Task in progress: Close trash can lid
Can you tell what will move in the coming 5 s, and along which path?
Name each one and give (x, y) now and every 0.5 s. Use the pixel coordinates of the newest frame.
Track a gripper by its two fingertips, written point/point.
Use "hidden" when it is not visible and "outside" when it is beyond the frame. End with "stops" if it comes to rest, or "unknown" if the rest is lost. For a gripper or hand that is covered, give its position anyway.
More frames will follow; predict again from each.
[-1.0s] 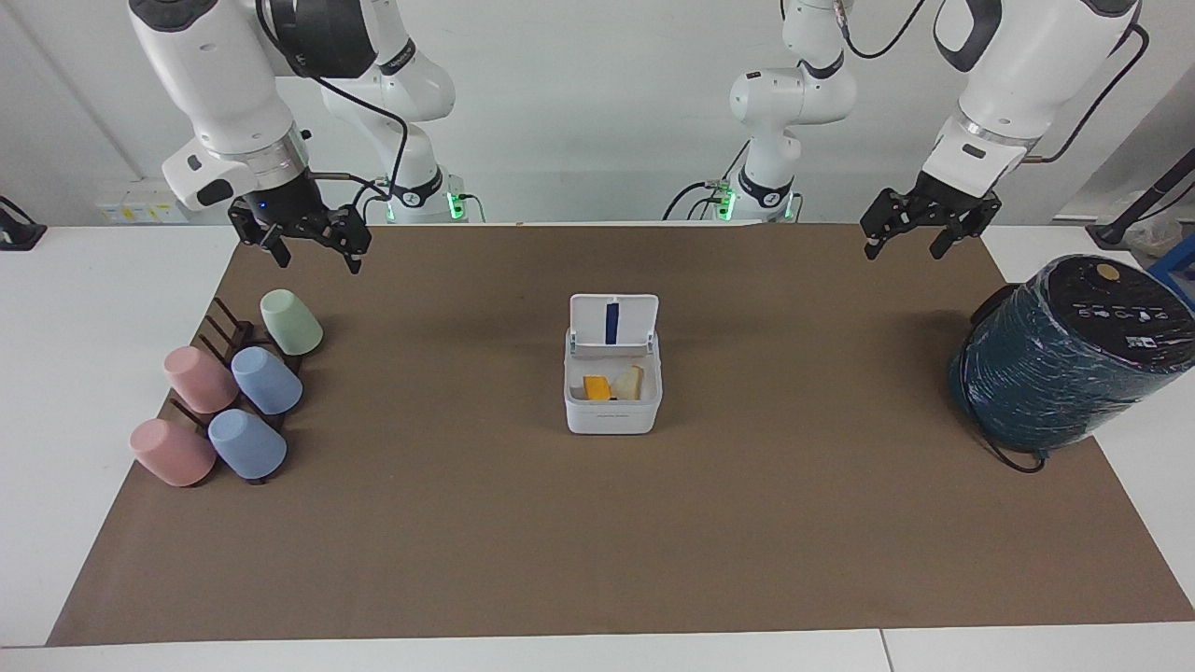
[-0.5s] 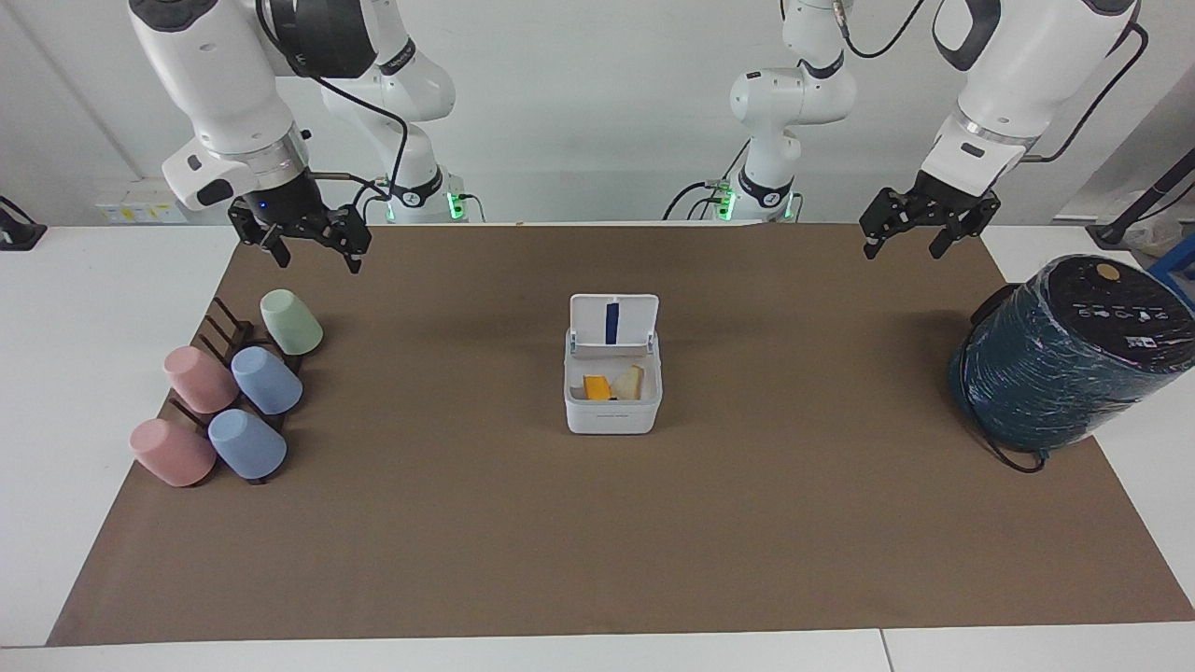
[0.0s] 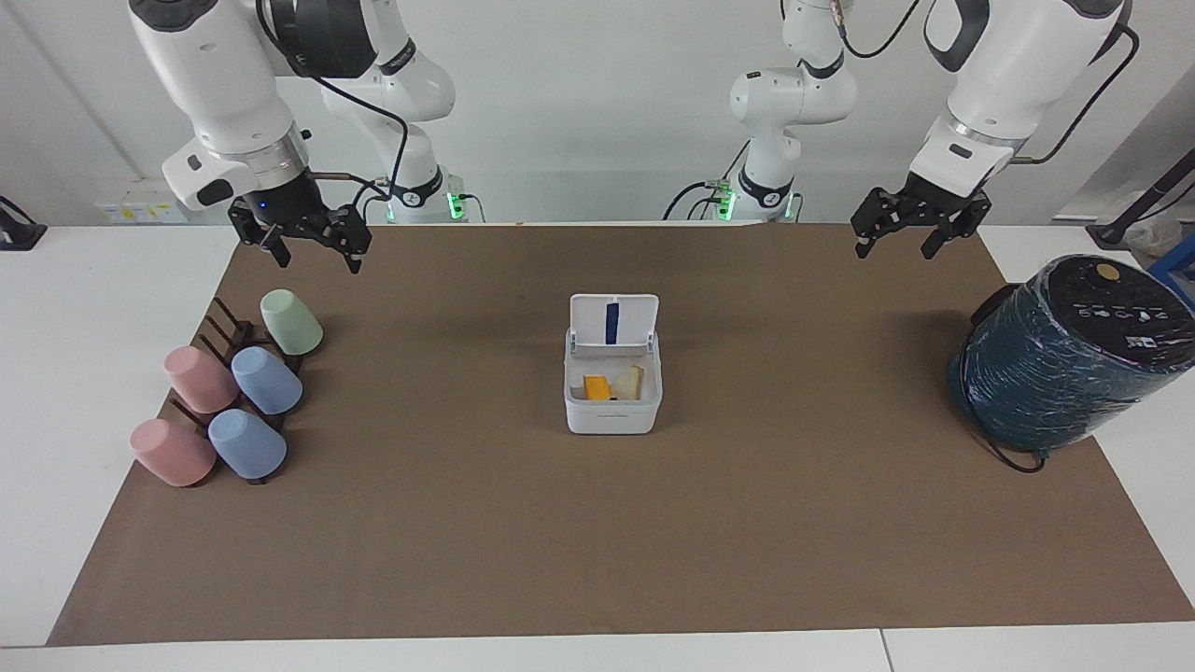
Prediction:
white trash can lid: (614, 319) (614, 319) (614, 319) (614, 319) (614, 320) (612, 330) (612, 342) (612, 348) (612, 362) stops
robot's left gripper: (864, 253)/(926, 252) (827, 257)/(857, 257) (781, 265)/(781, 265) (710, 279)/(711, 279) (645, 294)/(645, 294) (634, 320)/(634, 320) (631, 349)/(631, 349) (631, 355)/(632, 355) (629, 377)/(629, 377) (626, 383)/(626, 383) (623, 388)/(623, 388)

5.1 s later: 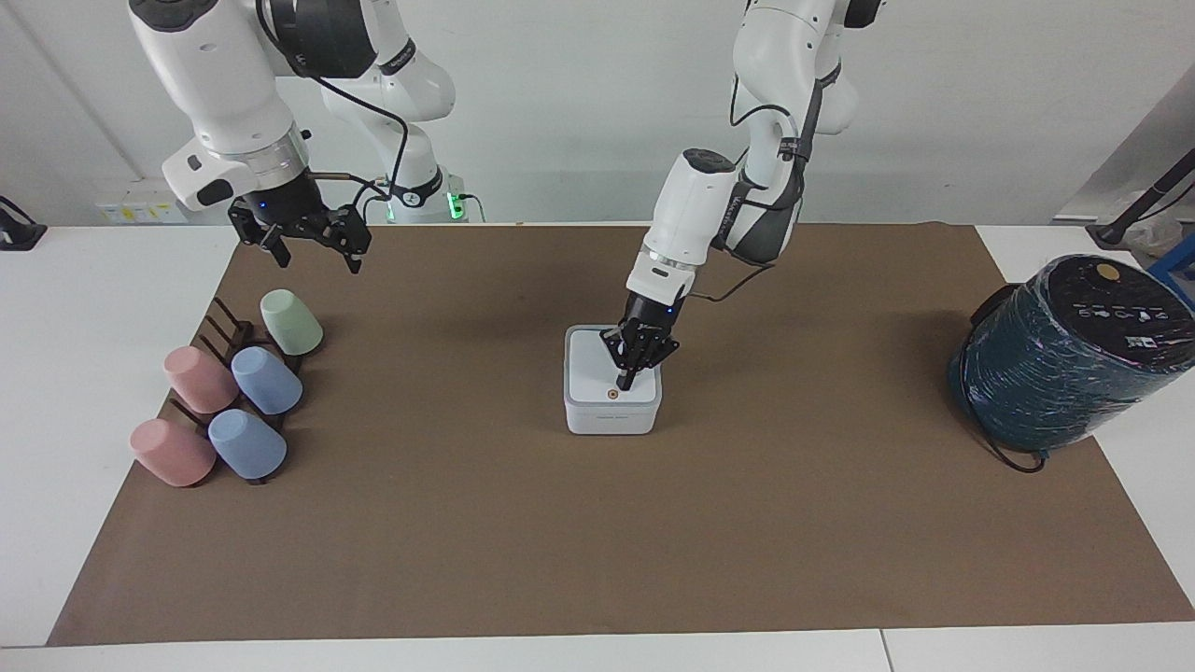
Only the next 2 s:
robot's left gripper: (622, 388)/(623, 388) (623, 387)/(623, 387) (663, 379)/(664, 379) (747, 336)/(750, 335) (862, 261)/(876, 262)

